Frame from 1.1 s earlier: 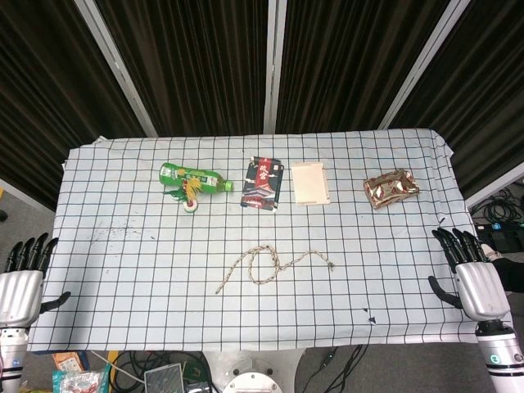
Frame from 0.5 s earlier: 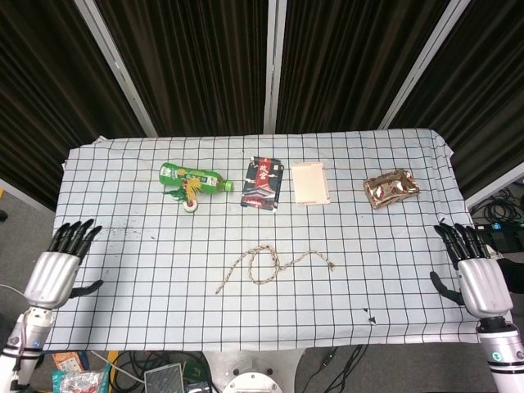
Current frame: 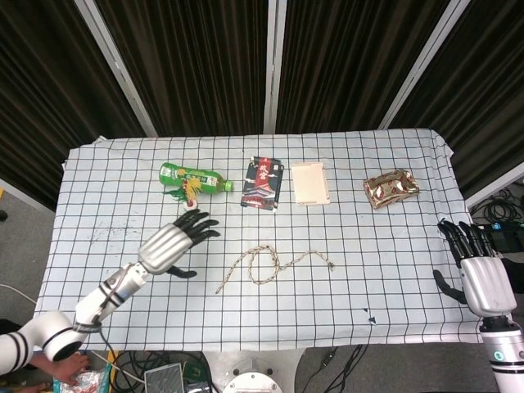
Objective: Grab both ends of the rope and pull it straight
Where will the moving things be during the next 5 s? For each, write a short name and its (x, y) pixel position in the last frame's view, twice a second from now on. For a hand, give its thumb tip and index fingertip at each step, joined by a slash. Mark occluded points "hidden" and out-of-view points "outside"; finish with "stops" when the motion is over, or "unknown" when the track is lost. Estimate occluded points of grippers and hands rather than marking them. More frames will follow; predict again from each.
left robot hand: (196, 273)/(219, 234) (232, 288)/(259, 253) (231, 289)/(256, 253) (219, 277)/(241, 242) (206, 264)/(224, 226) (215, 264)/(220, 250) (215, 266)/(218, 256) (214, 263)/(217, 258) (212, 262)/(214, 259) (206, 264)/(207, 261) (207, 265)/(207, 262)
right robot hand: (435, 270)/(438, 224) (435, 272)/(438, 225) (434, 273)/(437, 227) (434, 273)/(437, 227) (432, 273)/(435, 228) (432, 273)/(435, 228) (431, 273)/(434, 228) (431, 273)/(434, 228) (425, 273)/(426, 229) (389, 271)/(381, 236) (336, 261)/(328, 247)

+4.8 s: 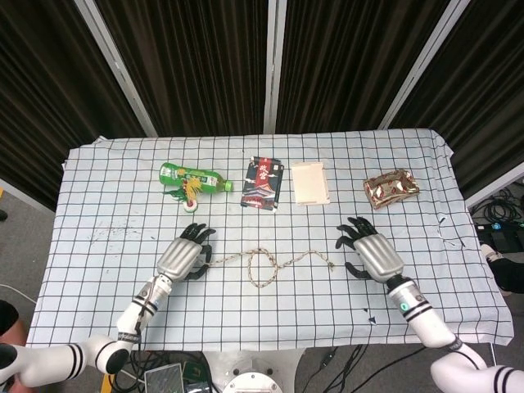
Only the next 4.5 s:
beige braided rope: (265, 263) (265, 263) (265, 263) (265, 263) (264, 263) (264, 258) (264, 241) (261, 254) stops
left robot hand: (206, 265)/(207, 262) (207, 265)/(208, 262) (207, 265)/(207, 262) (207, 265)/(207, 262) (206, 265)/(207, 262) (181, 252)/(182, 249) (152, 246)/(152, 243) (148, 250)/(148, 247) stops
right robot hand: (346, 264)/(337, 247) (321, 256)/(315, 246) (315, 255)/(311, 248) (312, 253)/(309, 250) (311, 251)/(309, 247) (339, 239)/(337, 235) (375, 237)/(373, 234) (375, 245)/(373, 241) (374, 249)/(371, 245) (373, 251)/(370, 247)

